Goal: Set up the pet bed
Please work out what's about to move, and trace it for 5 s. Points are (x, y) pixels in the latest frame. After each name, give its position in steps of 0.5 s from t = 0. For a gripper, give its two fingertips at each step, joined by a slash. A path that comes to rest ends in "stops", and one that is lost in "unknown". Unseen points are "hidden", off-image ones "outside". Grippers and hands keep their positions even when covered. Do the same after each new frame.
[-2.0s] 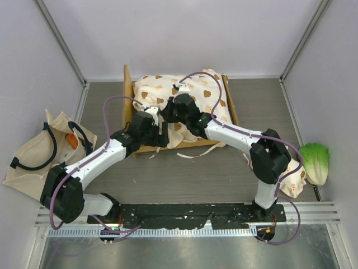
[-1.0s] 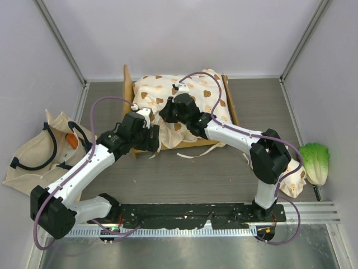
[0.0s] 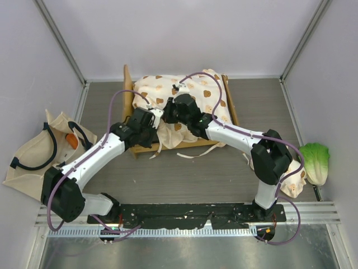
robot's left gripper: (150, 142)/(150, 142) (151, 128)/(151, 128) (152, 134)/(152, 134) (163, 127)/(163, 127) (158, 132)/(158, 132) (151, 138)/(153, 138) (141, 132)/(154, 131) (126, 123)/(142, 121) (119, 133)/(137, 130) (126, 136)/(133, 135) (127, 129)/(129, 129)
robot's right gripper: (161, 114)/(161, 114) (161, 114)/(161, 114) (161, 114)/(161, 114) (160, 115)/(161, 115) (161, 116)/(161, 116) (157, 119)/(158, 119) (153, 126)/(154, 126) (144, 134)/(145, 134) (139, 146)/(148, 142) (163, 160)/(166, 159) (162, 147)/(165, 146)

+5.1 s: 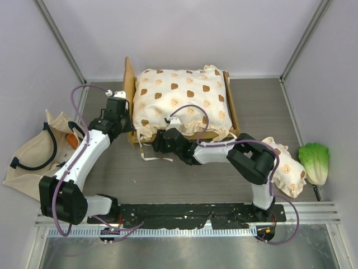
robot's left gripper: (127, 126)/(129, 126) (128, 125)/(130, 125) (129, 125)/(131, 125) (129, 125)/(130, 125) (129, 125)/(130, 125) (125, 131)/(135, 129) (123, 138)/(137, 134) (149, 165)/(160, 162) (149, 165)/(159, 163) (154, 166)/(161, 166) (157, 168)/(159, 168)
robot's right gripper: (153, 144)/(161, 143) (147, 142)/(155, 144) (154, 141)/(156, 142) (162, 144)/(162, 144) (152, 159)/(152, 159) (154, 153)/(154, 153) (151, 159)/(151, 159) (156, 158)/(156, 158) (157, 155)/(157, 155) stops

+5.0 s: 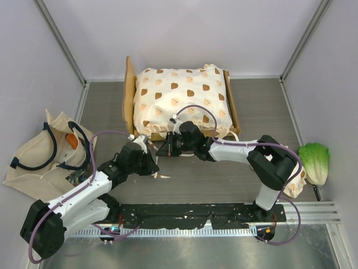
robot's left gripper: (158, 168)/(158, 168) (152, 169)/(152, 169) (141, 171)/(141, 171) (140, 171)/(140, 171) (140, 170)/(140, 170) (140, 169)/(140, 169) (138, 161)/(138, 161) (140, 143)/(140, 143) (139, 145)/(139, 144) (137, 141)/(137, 141) (143, 142)/(143, 142)
robot's right gripper: (157, 155)/(157, 155) (157, 160)/(157, 160) (155, 157)/(159, 156) (144, 145)/(148, 145) (140, 141)/(145, 141) (145, 143)/(145, 143) (144, 143)/(144, 143) (148, 147)/(148, 147) (147, 148)/(148, 148) (145, 149)/(145, 149) (144, 149)/(145, 149)

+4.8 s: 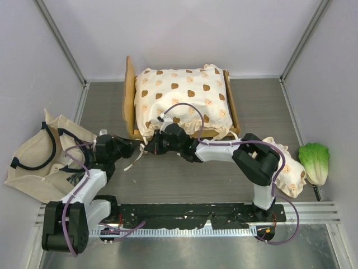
robot's left gripper: (140, 141)/(140, 141) (145, 146)/(145, 146) (149, 149)/(149, 149) (151, 149)/(151, 149) (151, 149)/(151, 149) (151, 148)/(151, 148) (152, 147)/(152, 147) (147, 151)/(149, 148) (131, 162)/(136, 158) (129, 168)/(137, 164) (130, 168)/(138, 166)
robot's right gripper: (145, 149)/(145, 149) (144, 148)/(144, 148) (145, 149)/(149, 148) (154, 154)/(158, 153) (153, 155)/(157, 156) (151, 152)/(155, 153) (151, 153)/(152, 153) (154, 154)/(154, 154) stops

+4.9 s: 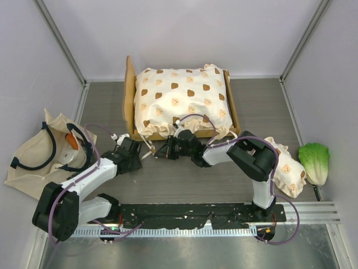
robot's left gripper: (129, 168)/(138, 166) (133, 167)/(137, 166) (136, 166)/(136, 166) (123, 153)/(123, 153) (103, 143)/(103, 143) (93, 141)/(93, 141) (85, 121)/(85, 121) (87, 119)/(87, 119) (98, 110)/(98, 110) (95, 107)/(95, 107) (93, 109)/(93, 109)
robot's right gripper: (156, 155)/(156, 155) (156, 155)/(156, 155) (156, 155)/(156, 155) (163, 146)/(163, 146) (172, 142)/(172, 142) (177, 150)/(177, 150) (175, 149)/(175, 149) (178, 148)/(178, 148) (175, 151)/(175, 151) stops

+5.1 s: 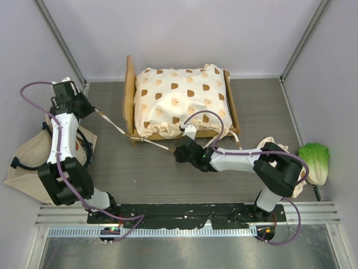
robot's left gripper: (93, 109)/(93, 109) (94, 108)/(104, 102) (105, 106)/(123, 100) (114, 123)/(132, 119) (116, 124)/(134, 119) (142, 105)/(162, 107) (132, 145)/(153, 143) (128, 151)/(148, 146) (130, 152)/(150, 148) (135, 150)/(149, 144) (130, 155)/(141, 145)
robot's right gripper: (176, 153)/(177, 153) (167, 154)/(174, 153) (174, 127)/(184, 126) (166, 88)/(179, 88) (172, 108)/(185, 108) (198, 94)/(213, 96) (177, 154)/(187, 152) (160, 154)/(172, 150) (162, 154)/(162, 154) (161, 161)/(161, 161) (159, 162)/(160, 162)

